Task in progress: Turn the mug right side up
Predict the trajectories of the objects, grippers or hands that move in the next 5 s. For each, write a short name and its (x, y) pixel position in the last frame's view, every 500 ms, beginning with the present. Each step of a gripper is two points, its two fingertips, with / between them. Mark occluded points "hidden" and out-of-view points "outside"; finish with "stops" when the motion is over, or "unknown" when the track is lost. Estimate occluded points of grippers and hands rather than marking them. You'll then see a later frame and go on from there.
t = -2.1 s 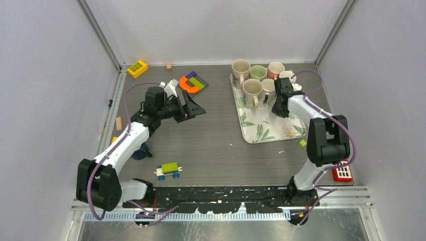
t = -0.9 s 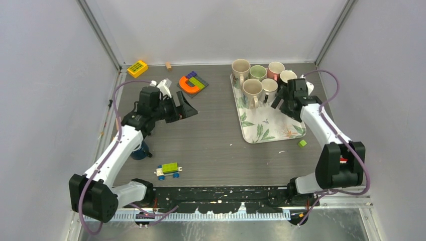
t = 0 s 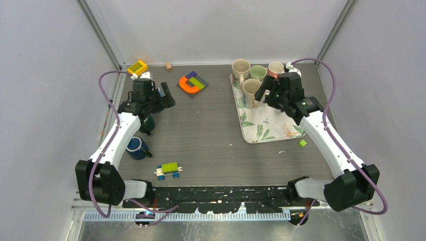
light blue flowered mug: (157, 99) (157, 99) (157, 99) (158, 99) (158, 99) (158, 100) (162, 102) (169, 108) (176, 116) (177, 117) (180, 113)
robot's left gripper: (156, 108)/(174, 101) (149, 105)/(166, 98) (151, 103)/(166, 97) (155, 102)/(161, 100) (154, 102)/(160, 100) (156, 102)/(159, 102) (161, 103)/(164, 103) (168, 110)/(170, 109) (176, 120)/(179, 120) stops
robot's right gripper: (256, 95)/(275, 102) (253, 96)/(271, 103) (251, 96)/(269, 102) (251, 96)/(269, 102) (251, 96)/(269, 102) (251, 96)/(269, 102) (250, 97)/(268, 103) (248, 97)/(266, 103) (245, 99)/(263, 104) stops

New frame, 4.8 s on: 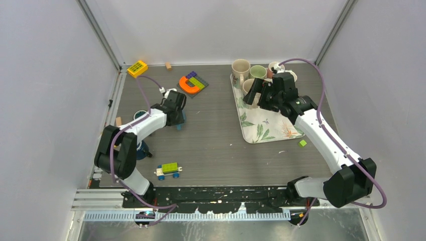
light blue flowered mug: (177, 117) (186, 104) (194, 91) (202, 79) (206, 73) (208, 71) (208, 72) (214, 79) (232, 94) (255, 110) hidden
robot's left gripper: (174, 122)/(179, 121) (177, 121)/(180, 120) (187, 105)/(189, 104) (202, 88)/(203, 87) (208, 82)/(208, 80) (209, 83)/(210, 81) (210, 82)/(210, 81) (211, 91)/(212, 85) (200, 106)/(209, 98) (196, 110)/(207, 104) (199, 111)/(210, 107)
robot's right gripper: (245, 99)/(262, 104) (244, 100)/(261, 105) (230, 100)/(245, 104) (212, 97)/(222, 101) (208, 91)/(213, 96) (206, 87)/(208, 91) (206, 89)/(206, 90) (210, 96)/(212, 97) (228, 112)/(231, 112) (253, 127)/(256, 128) (266, 136)/(270, 137)

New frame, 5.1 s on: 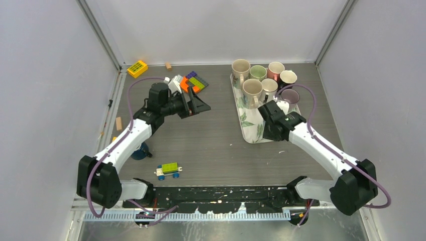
robot's left gripper: (199, 112)/(210, 107) (200, 113)/(211, 109) (201, 113)/(211, 110) (201, 114)/(211, 110) (200, 114)/(211, 110) (181, 117)/(196, 112) (146, 123)/(164, 114) (139, 131)/(157, 121) (140, 128)/(156, 119) (145, 126)/(152, 122) (146, 124)/(150, 121)
robot's right gripper: (268, 136)/(272, 137) (280, 135)/(283, 136) (285, 130)/(288, 132) (284, 127)/(291, 131) (280, 124)/(295, 132) (274, 119)/(293, 128) (240, 115)/(259, 119) (231, 117)/(250, 118) (230, 116)/(248, 117) stops

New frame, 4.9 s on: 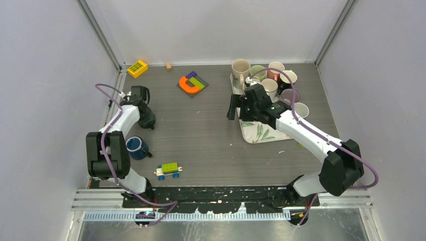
dark green mug: (146, 118) (145, 118) (148, 115) (169, 94) (197, 76) (203, 73) (207, 71) stops
robot's left gripper: (146, 124)/(150, 121) (147, 124)/(150, 122) (152, 120)/(153, 119) (172, 103)/(173, 102) (198, 88)/(199, 86) (205, 85)/(205, 83) (209, 85)/(209, 84) stops
robot's right gripper: (228, 116)/(247, 117) (227, 116)/(246, 117) (227, 116)/(245, 117) (221, 109)/(237, 113) (207, 96)/(216, 102) (207, 90)/(211, 95) (206, 88)/(208, 91) stops

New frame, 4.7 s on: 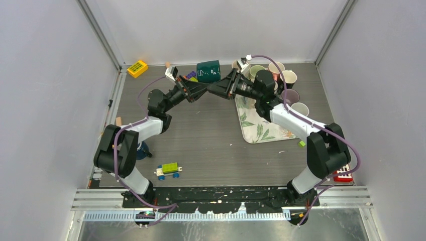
dark green mug: (208, 72) (209, 72) (212, 75) (217, 83) (227, 96) (245, 111) (261, 122) (267, 122) (271, 122) hidden hidden
robot's left gripper: (210, 86)/(210, 85) (211, 86)/(210, 85) (213, 89)/(212, 88) (215, 95)/(213, 90) (220, 112)/(223, 105) (222, 120)/(227, 113) (220, 120)/(227, 114) (208, 116)/(217, 112) (195, 118)/(205, 115) (188, 120)/(199, 115) (180, 123)/(193, 118)
robot's right gripper: (207, 88)/(209, 90) (208, 90)/(209, 91) (211, 93)/(212, 94) (214, 99)/(215, 99) (226, 113)/(229, 114) (246, 129)/(249, 129) (261, 136)/(264, 137) (266, 134)/(270, 135) (267, 127)/(270, 128) (267, 123)/(273, 124) (263, 120)/(279, 124)

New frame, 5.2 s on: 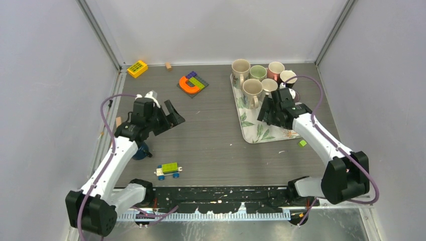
navy blue mug: (138, 148) (138, 148) (138, 148) (138, 148) (138, 146) (140, 142) (154, 125) (172, 105) (186, 90) (193, 87) (196, 85)
robot's left gripper: (169, 127)/(183, 119) (143, 149)/(159, 134) (136, 156)/(151, 141) (140, 152)/(148, 143) (142, 152)/(145, 147) (145, 147)/(146, 146) (157, 130)/(158, 129) (176, 110)/(177, 109) (188, 100)/(188, 99) (195, 98)/(195, 97) (198, 97)/(198, 96)
robot's right gripper: (261, 119)/(280, 125) (254, 119)/(272, 125) (249, 119)/(266, 124) (248, 119)/(265, 125) (248, 120)/(265, 126) (248, 120)/(265, 126) (247, 120)/(263, 126) (238, 111)/(251, 119) (219, 101)/(228, 109) (203, 98)/(208, 104) (200, 95)/(203, 99)

